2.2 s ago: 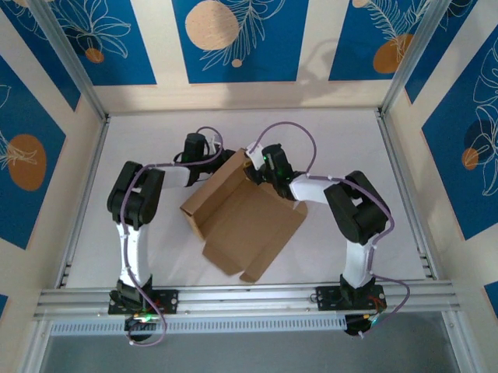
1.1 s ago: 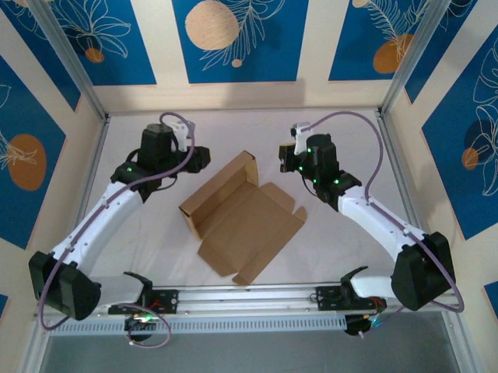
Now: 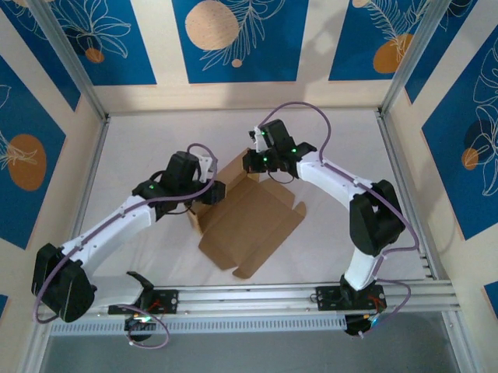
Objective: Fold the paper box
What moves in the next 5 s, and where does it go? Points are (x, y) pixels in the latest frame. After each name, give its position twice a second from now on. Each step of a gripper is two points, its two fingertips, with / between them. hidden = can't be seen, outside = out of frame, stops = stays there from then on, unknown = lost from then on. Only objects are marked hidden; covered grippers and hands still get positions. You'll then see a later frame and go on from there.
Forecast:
brown cardboard box: (237, 208) (240, 206) (241, 205) (243, 205) (235, 192) (231, 169) (236, 161) (242, 160) (248, 158) stops
robot's left gripper: (218, 189)/(224, 190) (212, 174)/(221, 175) (213, 164)/(229, 172) (219, 170)/(234, 181) (206, 164)/(221, 167) (193, 179)/(203, 173) (200, 194)/(210, 187) (215, 187)/(223, 181) (234, 191)/(244, 186) (172, 133)/(187, 128) (178, 134)/(184, 125)
robot's right gripper: (245, 164)/(245, 164) (255, 156)/(264, 156) (273, 178)/(285, 178) (279, 179)/(291, 179) (285, 175)/(298, 175) (300, 166)/(312, 169) (294, 166)/(308, 169) (264, 108)/(283, 109) (254, 100)/(273, 101) (316, 106)/(330, 113) (319, 122)/(324, 130)

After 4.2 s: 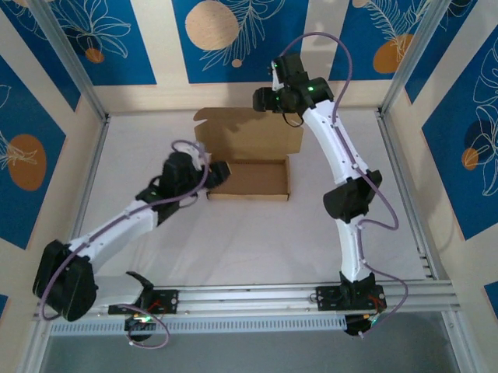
robot's left gripper: (215, 170)/(228, 166) (168, 136)/(179, 128) (180, 131)/(186, 123) (194, 141)/(199, 133) (199, 150)/(204, 142) (199, 156)/(203, 148) (200, 166)/(204, 159) (195, 171)/(200, 164) (168, 139)/(175, 129) (174, 130)/(181, 119) (192, 136)/(197, 125)
robot's right gripper: (259, 103)/(278, 103) (335, 111)/(344, 120) (308, 126)/(313, 134) (296, 137)/(300, 145) (286, 146)/(289, 153) (291, 150)/(293, 155) (285, 165)/(287, 169) (293, 166)/(297, 172) (318, 122)/(325, 135) (303, 108)/(312, 124) (285, 108)/(291, 124)

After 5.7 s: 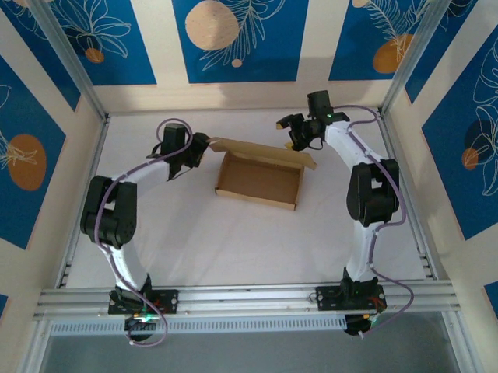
brown cardboard box: (261, 173) (263, 165) (263, 163) (263, 165) (263, 167) (263, 169) (264, 171) (264, 173) (265, 175) (268, 184) (270, 178)
robot's left gripper: (204, 153)/(210, 141) (185, 127)/(196, 116) (201, 128)/(212, 118) (212, 140)/(220, 129) (213, 141)/(220, 131) (214, 148)/(221, 138) (196, 144)/(205, 133) (209, 139)/(219, 129) (215, 149)/(223, 139) (219, 152)/(227, 141) (214, 143)/(222, 132)
robot's right gripper: (279, 128)/(286, 144) (314, 127)/(327, 142) (314, 137)/(323, 153) (298, 146)/(306, 161) (296, 148)/(303, 162) (300, 146)/(315, 159) (309, 147)/(323, 158) (308, 145)/(324, 154) (302, 147)/(316, 156) (308, 150)/(319, 164) (323, 156)/(336, 170)

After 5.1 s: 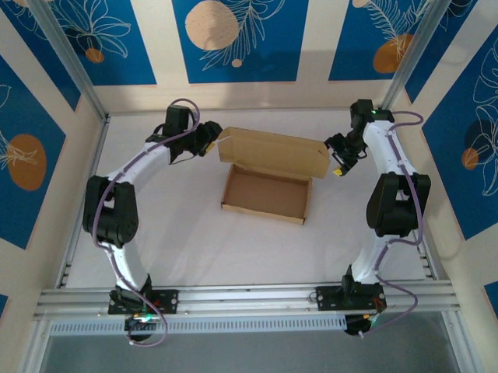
robot's left gripper: (214, 143)/(222, 133) (218, 143)/(226, 133) (225, 151)/(231, 141) (217, 146)/(226, 137) (205, 107)/(223, 115) (209, 130)/(223, 143) (213, 129)/(226, 143) (234, 138)/(237, 142) (230, 142)/(231, 142) (225, 149)/(226, 150) (222, 157)/(223, 158)
robot's right gripper: (320, 157)/(333, 171) (309, 153)/(320, 166) (297, 152)/(306, 166) (318, 147)/(330, 161) (335, 146)/(349, 157) (323, 169)/(339, 168) (320, 168)/(337, 161) (313, 154)/(320, 151) (307, 148)/(311, 148) (304, 155)/(307, 156) (301, 164)/(304, 165)

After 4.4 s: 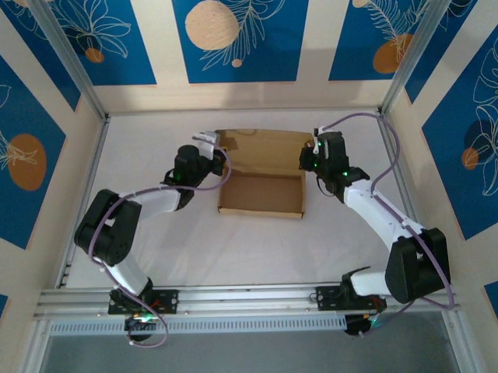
robot's left gripper: (225, 148)/(226, 148) (222, 156)/(223, 157) (221, 158)/(226, 159) (219, 156)/(225, 156) (217, 166)/(222, 166) (219, 166)/(221, 167) (220, 166)/(222, 167) (219, 166)/(223, 167) (215, 168)/(225, 170) (203, 173)/(219, 174) (193, 174)/(206, 174)
robot's right gripper: (304, 152)/(307, 153) (301, 163)/(305, 164) (302, 167)/(305, 168) (300, 169)/(303, 170) (299, 181)/(304, 183) (305, 184)/(321, 190) (329, 159)/(336, 163) (278, 157)/(284, 162) (276, 176)/(282, 180) (279, 173)/(285, 178) (277, 177)/(284, 182)

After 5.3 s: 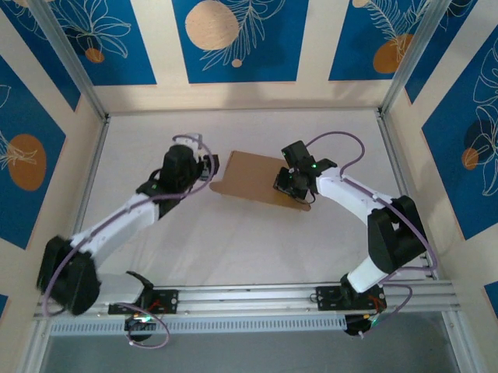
robot's left gripper: (200, 157)/(214, 157) (222, 154)/(232, 155) (239, 168)/(240, 168) (242, 177)/(242, 177) (227, 164)/(239, 163) (222, 174)/(232, 172) (227, 171)/(232, 170) (226, 169)/(230, 168) (221, 172)/(227, 170) (210, 155)/(230, 169) (248, 191)/(251, 221)
robot's right gripper: (279, 186)/(284, 189) (286, 184)/(289, 185) (300, 186)/(300, 187) (299, 188)/(300, 188) (304, 176)/(313, 180) (302, 169)/(316, 180) (293, 176)/(306, 186) (288, 181)/(298, 193) (289, 171)/(294, 180) (290, 173)/(295, 184) (288, 179)/(292, 191)

